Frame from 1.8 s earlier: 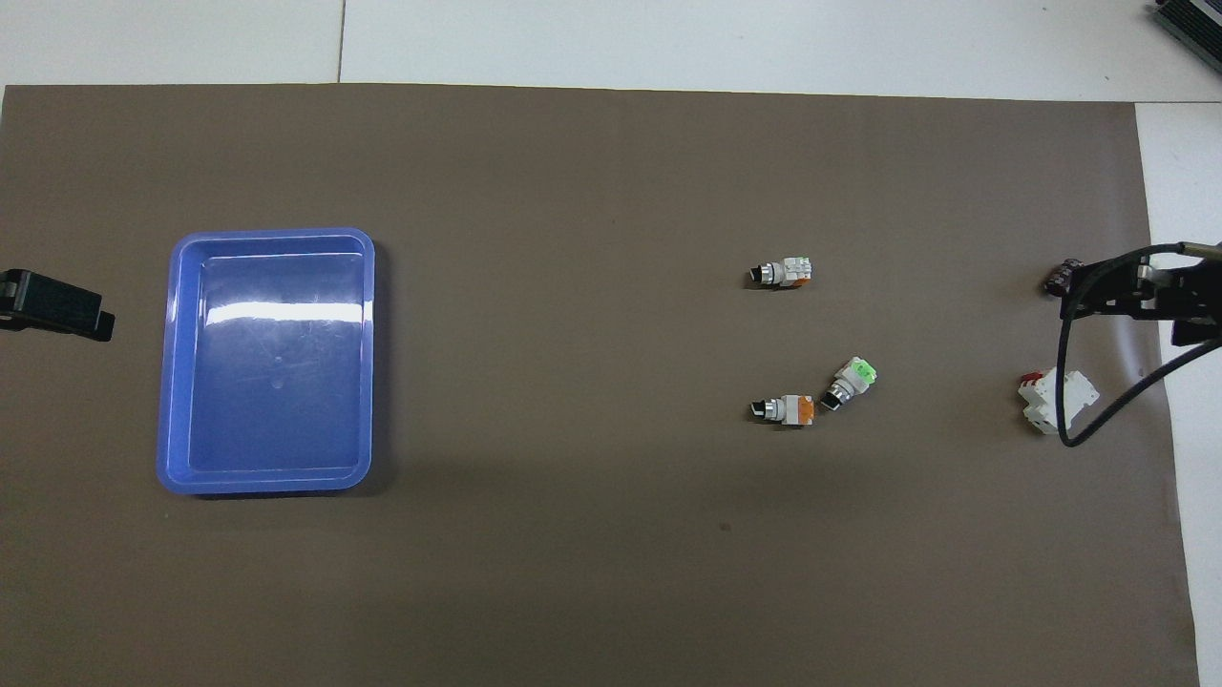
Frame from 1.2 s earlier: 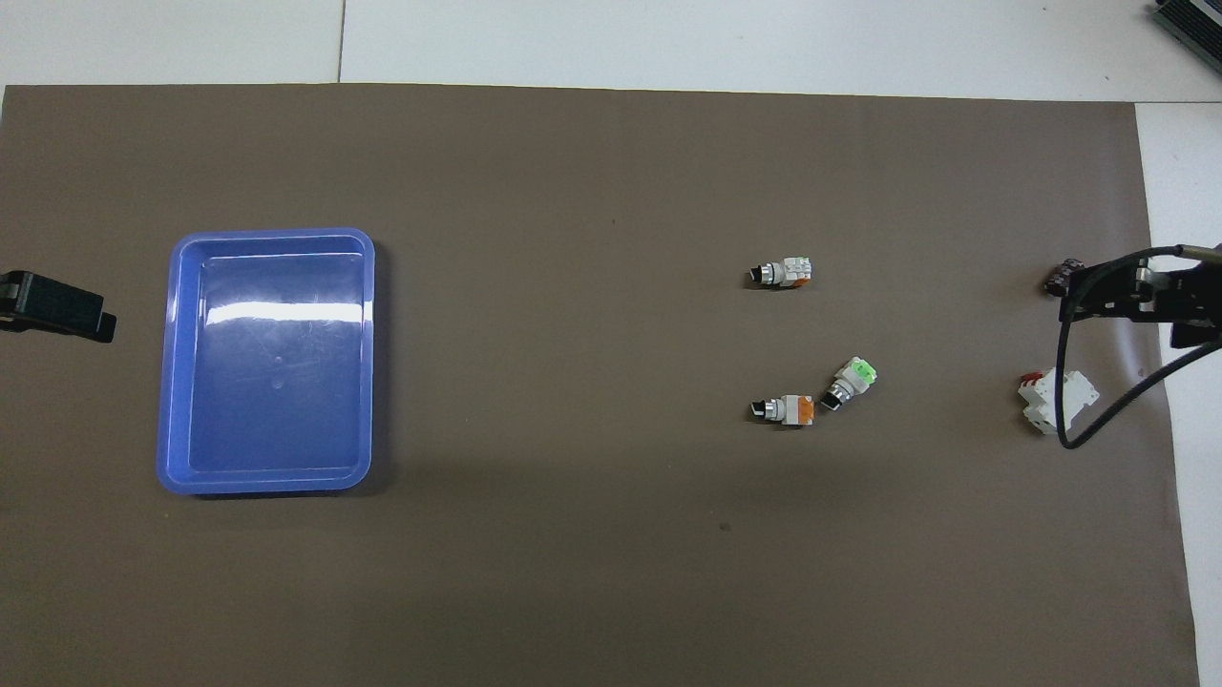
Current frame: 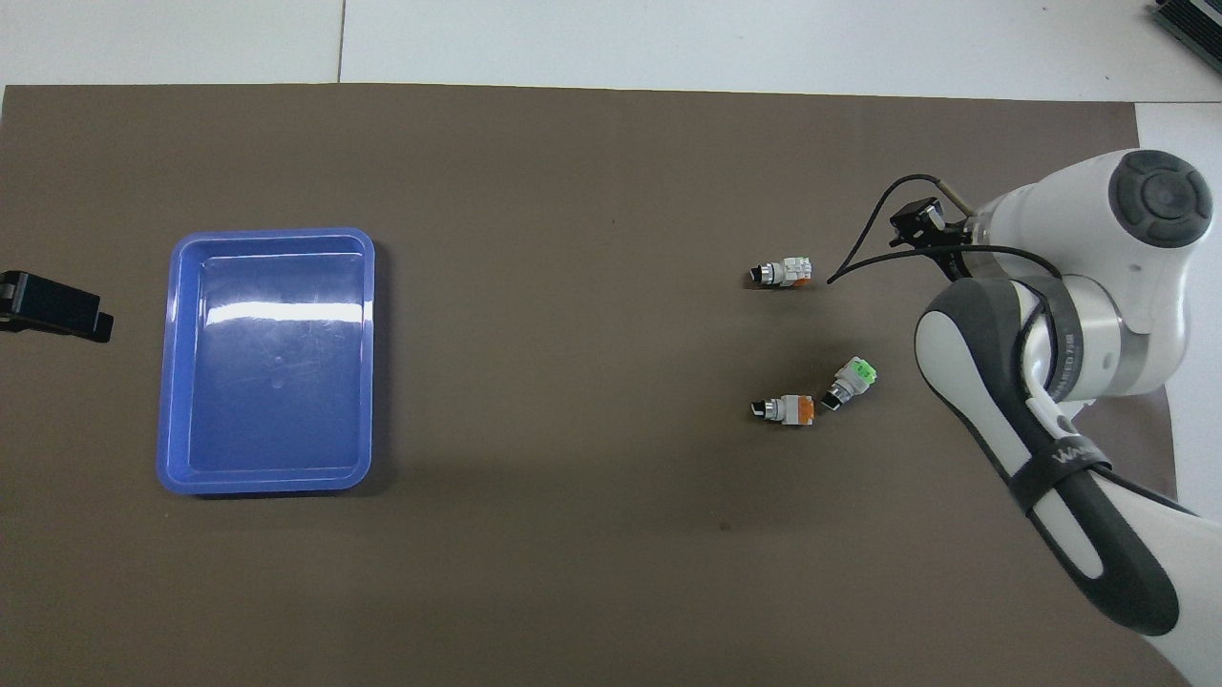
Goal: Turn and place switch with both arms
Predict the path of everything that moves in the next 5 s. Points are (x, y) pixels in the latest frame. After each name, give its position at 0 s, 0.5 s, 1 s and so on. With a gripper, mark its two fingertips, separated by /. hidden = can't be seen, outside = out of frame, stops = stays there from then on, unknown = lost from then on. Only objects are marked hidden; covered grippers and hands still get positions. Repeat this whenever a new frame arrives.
grey selector switch with black knob: (781, 273) (781, 273) (781, 273) (781, 273) (759, 258) (723, 238) (627, 227) (559, 209) (496, 205) (462, 238) (461, 242)
robot's left gripper: (97, 328)/outside (90, 328)/outside (90, 328)/outside (91, 328)/outside (84, 325)/outside (92, 327)/outside (146, 318)/(51, 322) (248, 281)/(181, 319) (351, 221)/(300, 301) (412, 176)/(377, 270) (430, 192)/(405, 259)
robot's right gripper: (936, 296)/(891, 239) (841, 279)/(824, 211) (803, 287)/(794, 224) (795, 294)/(784, 242) (787, 274)/(782, 252) (728, 253)/(723, 223) (619, 244)/(617, 207) (517, 220)/(523, 181) (495, 234)/(500, 196) (466, 263)/(466, 225) (467, 264)/(467, 226)

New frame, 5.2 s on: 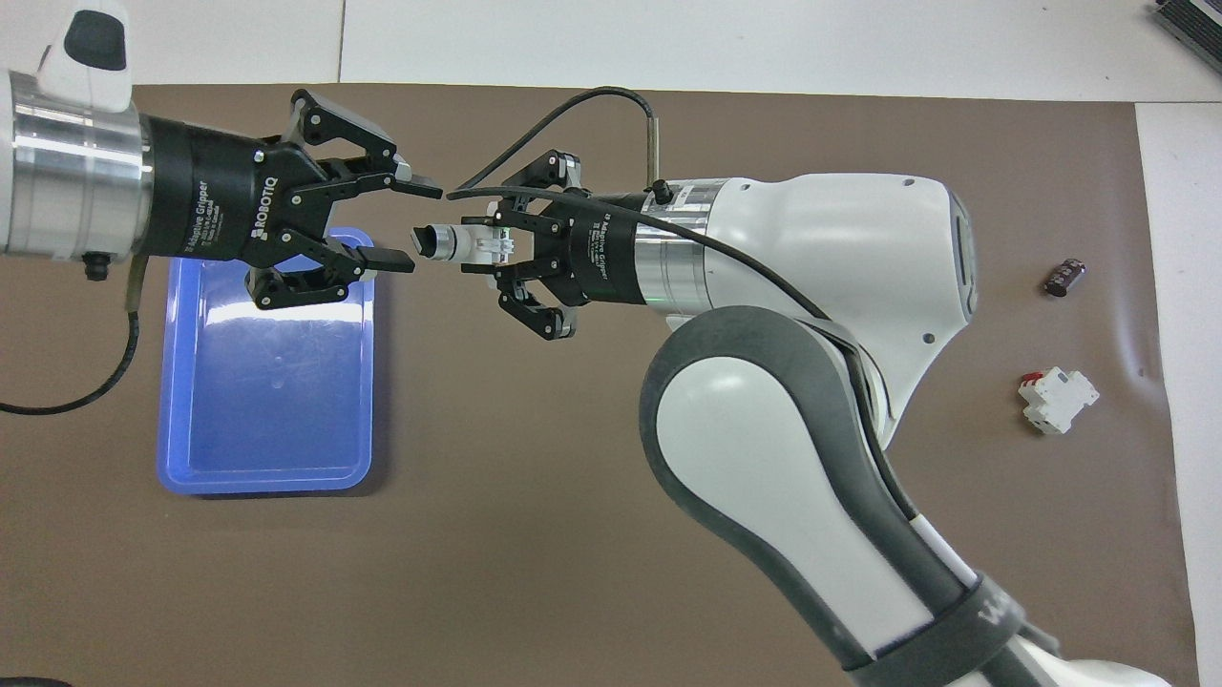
robot's left gripper: (432, 203)/(409, 263) (433, 228)/(412, 270) (428, 243)/(420, 258) (427, 245)/(422, 254) (425, 242)/(420, 250) (424, 251)/(417, 254) (422, 258)/(416, 256) (420, 264)/(415, 258) (418, 267)/(413, 260) stops

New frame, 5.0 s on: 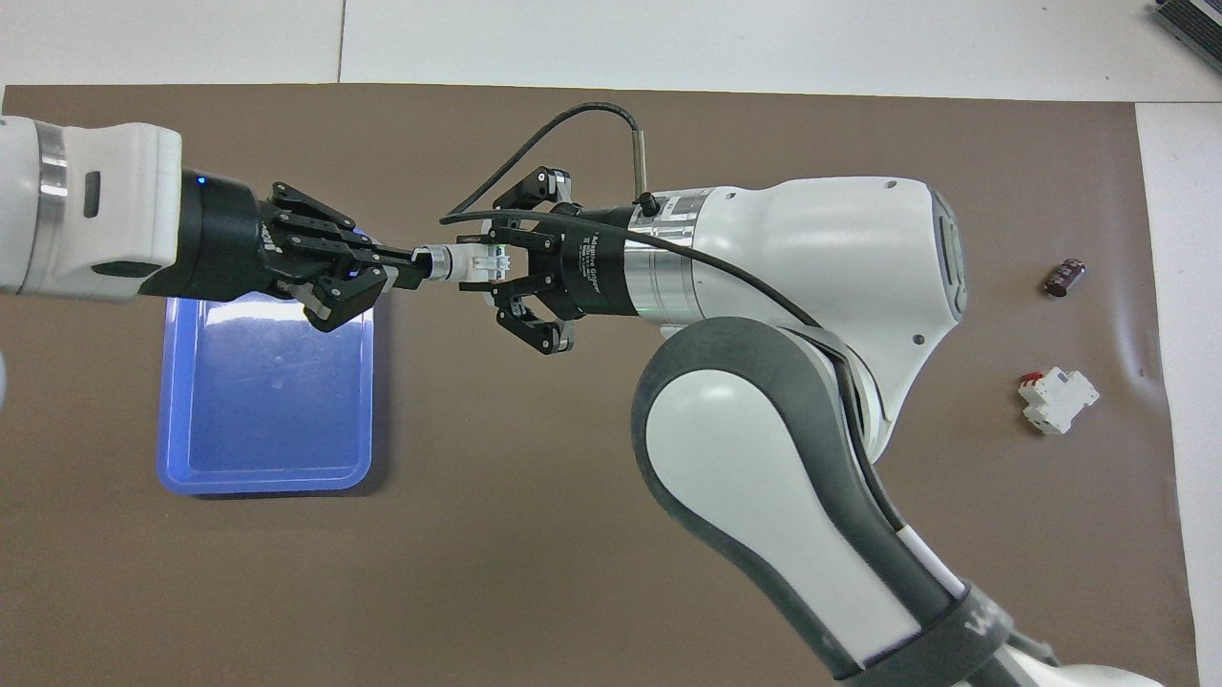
grey selector switch with black knob: (458, 263) (414, 275) (334, 312) (290, 381) (296, 415) (308, 420) stops
robot's left gripper: (413, 274)/(408, 267) (370, 283)/(365, 275) (292, 331)/(287, 324) (249, 407)/(244, 401) (275, 428)/(269, 423) (290, 429)/(251, 396) (245, 408)/(169, 375) (173, 305)/(72, 284) (115, 295)/(2, 280) (72, 311)/outside (81, 329)/outside
robot's right gripper: (466, 282)/(464, 244) (582, 297)/(567, 184) (753, 257)/(700, 168) (976, 262)/(890, 216) (1112, 297)/(1012, 271) (1126, 328)/(1022, 307) (1150, 324)/(1046, 303) stops

